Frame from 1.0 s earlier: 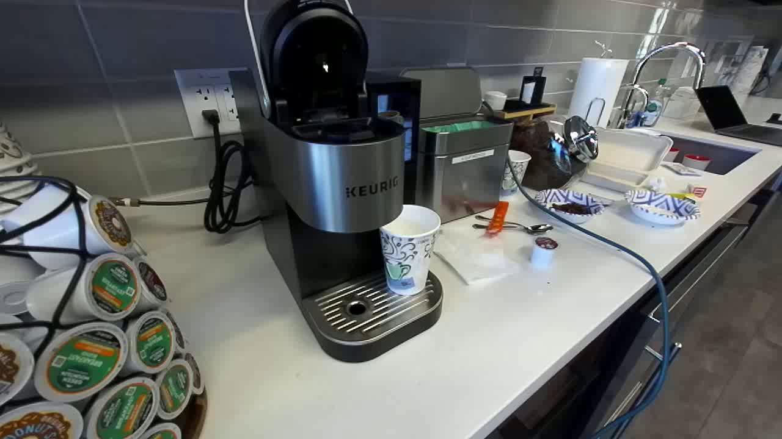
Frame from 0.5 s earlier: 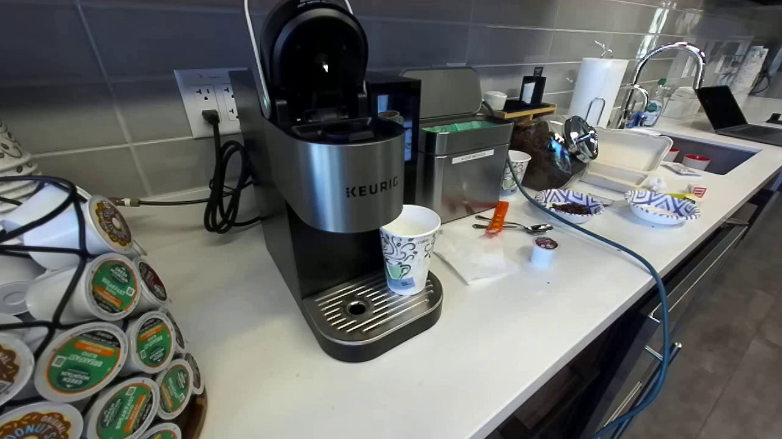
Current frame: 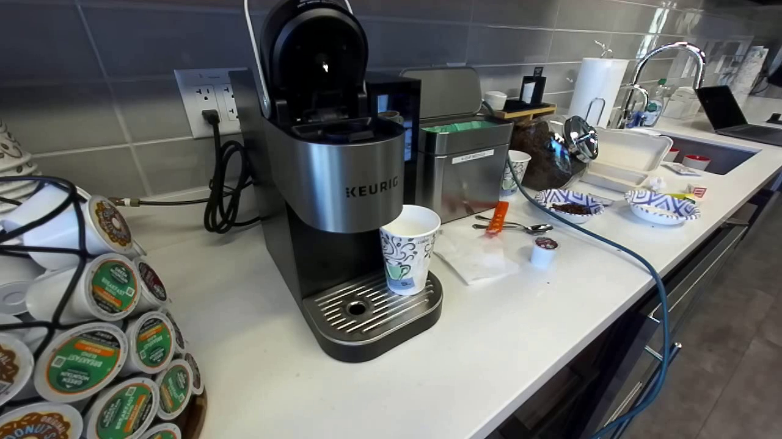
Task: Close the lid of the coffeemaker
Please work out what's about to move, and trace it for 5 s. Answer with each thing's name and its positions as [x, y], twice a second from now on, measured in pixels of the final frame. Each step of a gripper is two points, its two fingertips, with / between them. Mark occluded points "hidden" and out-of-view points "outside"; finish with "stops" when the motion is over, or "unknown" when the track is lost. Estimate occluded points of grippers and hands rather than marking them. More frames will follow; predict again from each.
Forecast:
black robot gripper: outside outside outside outside outside outside [417, 38]/[415, 30] [401, 36]/[400, 29] [376, 34]/[375, 26] [351, 31]/[350, 24] [342, 28]/[340, 20]

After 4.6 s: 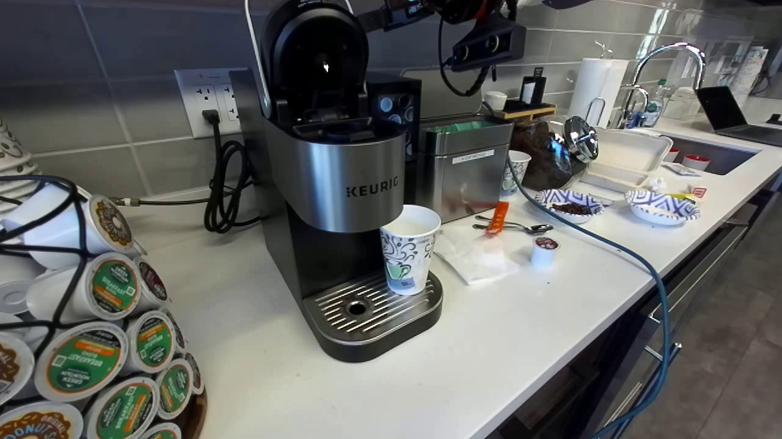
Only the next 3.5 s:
silver and black coffeemaker lid: [314, 52] [314, 52] [314, 52] [316, 53] [323, 56] [333, 72] [334, 100] [334, 105]
black robot gripper: [346, 30]/[345, 23] [341, 27]/[339, 20] [336, 23]/[334, 16] [343, 24]/[340, 17] [362, 39]/[357, 33] [369, 56]/[363, 50] [383, 76]/[376, 72] [406, 67]/[399, 61]

